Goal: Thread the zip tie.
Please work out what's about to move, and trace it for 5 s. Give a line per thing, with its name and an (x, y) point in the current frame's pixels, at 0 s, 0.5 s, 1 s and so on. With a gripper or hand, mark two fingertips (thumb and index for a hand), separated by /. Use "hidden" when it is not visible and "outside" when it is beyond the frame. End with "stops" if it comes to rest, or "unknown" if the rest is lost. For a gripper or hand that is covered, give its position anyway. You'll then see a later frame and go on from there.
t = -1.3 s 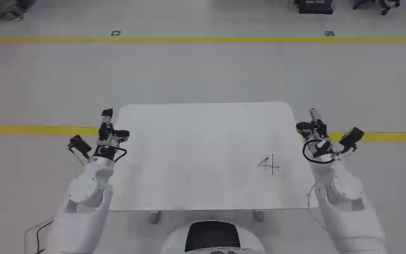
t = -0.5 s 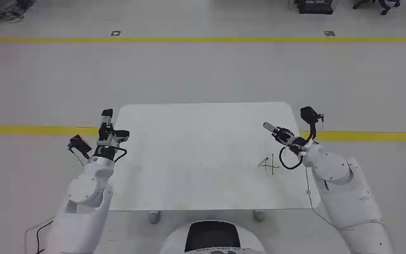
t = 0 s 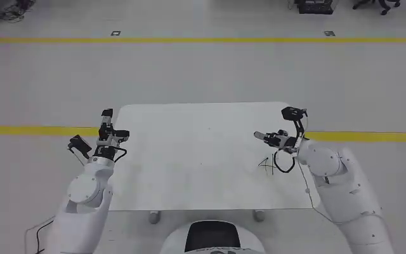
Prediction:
robot's right gripper: (253, 133)/(278, 136) (256, 145)/(288, 138) (257, 158)/(289, 152) (257, 163)/(289, 160) (255, 161)/(287, 161) (260, 163)/(278, 163) (261, 165)/(272, 164) (263, 165)/(269, 165) (264, 167)/(267, 167) stops

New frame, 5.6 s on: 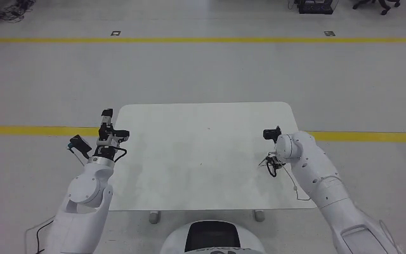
black zip tie: (269, 161) (270, 157) (267, 159) (266, 146) (260, 145) (257, 145) (258, 143) (255, 142) (251, 144) (245, 149) (240, 153)
robot's left gripper: (123, 132)/(108, 110) (123, 132)/(108, 110) (123, 132)/(108, 110) (123, 132)/(108, 110) (123, 132)/(108, 110) (123, 132)/(108, 110) (168, 151)/(163, 132) (179, 157)/(174, 136) (200, 177)/(200, 158) (218, 186)/(218, 167) (228, 192)/(231, 175)
robot's right gripper: (272, 163)/(272, 163) (270, 157)/(270, 157) (265, 160)/(266, 160) (264, 147)/(264, 148) (254, 146)/(254, 147) (254, 146)/(254, 146) (254, 145)/(254, 145) (254, 143)/(253, 143) (248, 144)/(248, 144) (245, 144)/(245, 144) (239, 152)/(239, 152)

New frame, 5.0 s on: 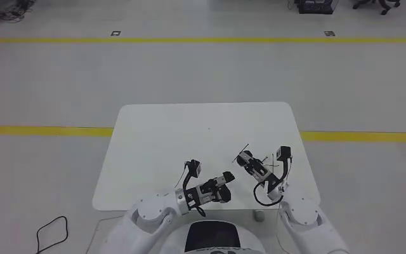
black zip tie: (240, 153) (236, 156) (234, 159) (233, 158) (231, 158) (231, 160) (232, 160) (232, 161) (230, 165) (227, 168) (225, 175)
robot's left gripper: (228, 193)/(231, 175) (224, 176)/(229, 168) (223, 173)/(230, 168) (220, 169)/(229, 164) (221, 170)/(228, 163) (225, 168)/(229, 164) (226, 168)/(229, 165) (227, 167)/(228, 167) (227, 168)/(228, 168) (222, 173)/(222, 173) (220, 179)/(220, 179)
robot's right gripper: (239, 152)/(239, 152) (235, 156)/(235, 156) (233, 158)/(233, 159) (232, 157)/(232, 158) (231, 158)/(231, 158) (231, 159)/(231, 160) (232, 160)/(232, 160) (232, 160)/(232, 160) (232, 161)/(232, 161) (240, 159)/(237, 169) (243, 166)/(237, 176)

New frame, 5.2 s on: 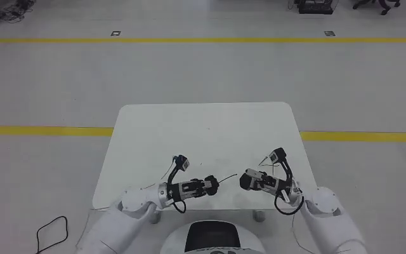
black zip tie: (225, 179) (223, 185) (228, 189) (228, 189) (229, 189) (230, 190) (231, 190) (232, 191) (233, 187) (235, 183) (238, 179)
robot's left gripper: (217, 183)/(217, 183) (216, 187)/(216, 187) (219, 191)/(219, 191) (219, 192)/(219, 192) (219, 192)/(219, 192) (219, 194)/(219, 194) (220, 195)/(220, 195) (219, 193)/(219, 192) (210, 193)/(206, 179) (225, 189)/(222, 174) (233, 189)/(232, 173)
robot's right gripper: (248, 170)/(240, 180) (250, 175)/(239, 188) (252, 176)/(238, 192) (247, 179)/(236, 191) (242, 184)/(238, 189) (241, 186)/(240, 187) (241, 186)/(240, 188) (241, 187)/(241, 187) (245, 182)/(245, 182) (246, 176)/(246, 176) (248, 176)/(248, 176)

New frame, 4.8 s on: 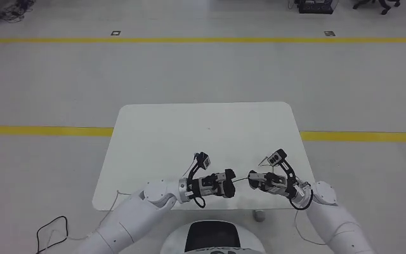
robot's left gripper: (233, 189)/(232, 173) (238, 188)/(238, 172) (242, 188)/(242, 172) (237, 187)/(236, 171) (238, 189)/(238, 173) (240, 190)/(240, 173) (239, 189)/(239, 172) (239, 188)/(238, 171) (240, 190)/(240, 172) (243, 186)/(243, 175) (245, 187)/(246, 179)

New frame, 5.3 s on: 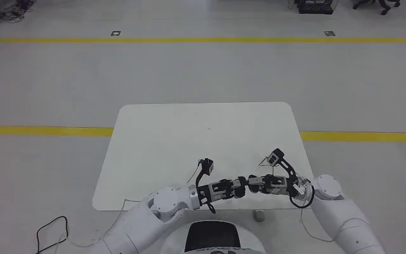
black zip tie: (240, 184) (240, 185) (240, 186) (240, 187) (240, 187) (240, 186) (237, 187) (231, 181) (223, 178) stops
robot's left gripper: (244, 187)/(246, 181) (243, 186)/(245, 183) (244, 186)/(244, 186) (244, 186)/(245, 186) (245, 187)/(245, 186) (243, 185)/(243, 185) (242, 187)/(242, 187) (231, 176)/(231, 176) (226, 177)/(226, 177) stops
robot's right gripper: (247, 181)/(247, 181) (246, 184)/(246, 184) (245, 185)/(245, 185) (245, 185)/(245, 185) (244, 185)/(244, 186) (248, 179)/(245, 186) (259, 172)/(249, 190) (259, 172)/(249, 190) (259, 172)/(249, 190) (250, 165)/(261, 171) (250, 159)/(269, 161)

